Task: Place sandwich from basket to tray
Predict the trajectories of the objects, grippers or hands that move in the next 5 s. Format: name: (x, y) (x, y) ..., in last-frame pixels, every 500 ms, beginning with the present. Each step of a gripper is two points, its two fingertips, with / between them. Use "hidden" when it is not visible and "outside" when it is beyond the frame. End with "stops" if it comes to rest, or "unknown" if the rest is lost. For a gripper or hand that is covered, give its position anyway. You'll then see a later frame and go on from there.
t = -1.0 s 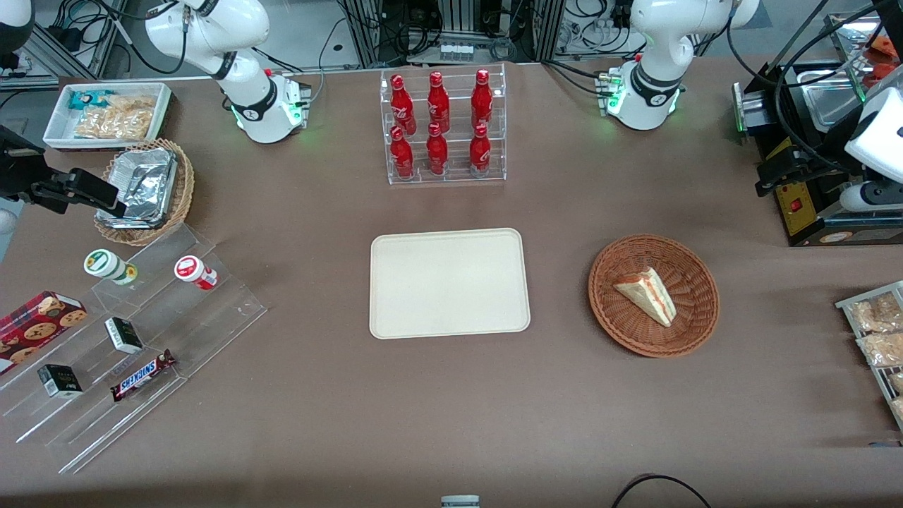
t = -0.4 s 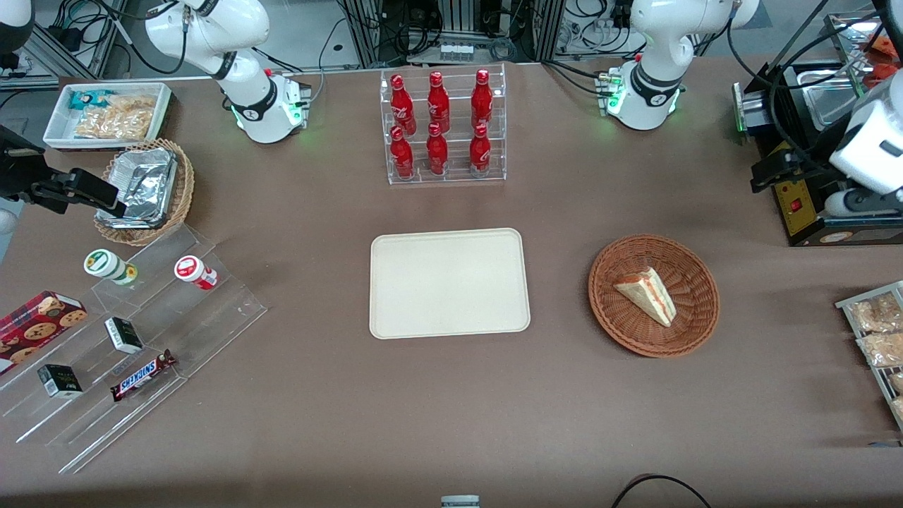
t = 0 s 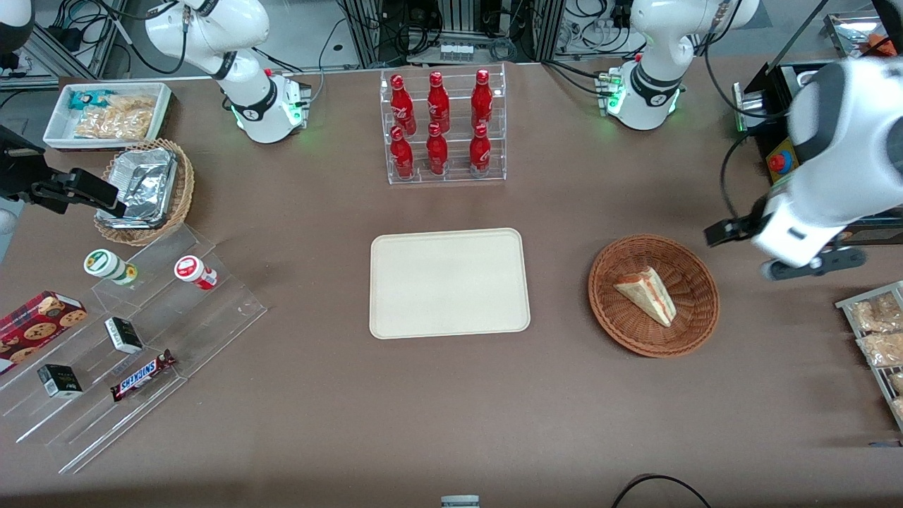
triangular sandwich: (648, 295) (648, 295) (648, 295) (648, 295) (648, 297) (648, 300) (662, 281) (557, 278) (509, 280) (463, 282) (452, 283)
gripper: (713, 242)/(763, 232) (673, 276)/(709, 253) (654, 293)/(674, 262) (642, 288)/(660, 257) (636, 297)/(651, 267) (639, 293)/(646, 281) (654, 269)/(658, 263) (548, 250)/(554, 247) (462, 254)/(468, 252) (451, 262)/(457, 261) (448, 266)/(454, 265)

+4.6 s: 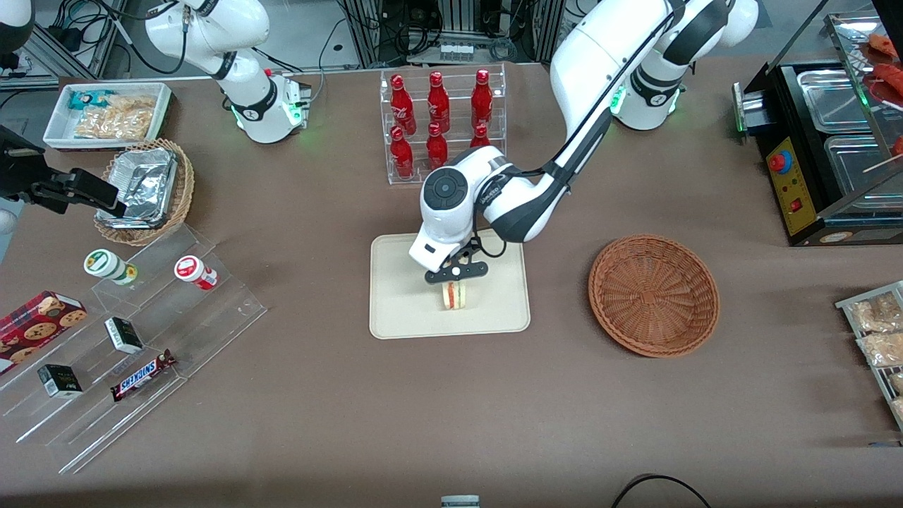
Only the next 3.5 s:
gripper: (449, 262)/(455, 261) (447, 267)/(455, 265) (435, 265)/(471, 258) (530, 239)/(574, 217) (651, 201)/(701, 180) (725, 183)/(782, 173) (729, 183)/(786, 177) (740, 193)/(799, 186)

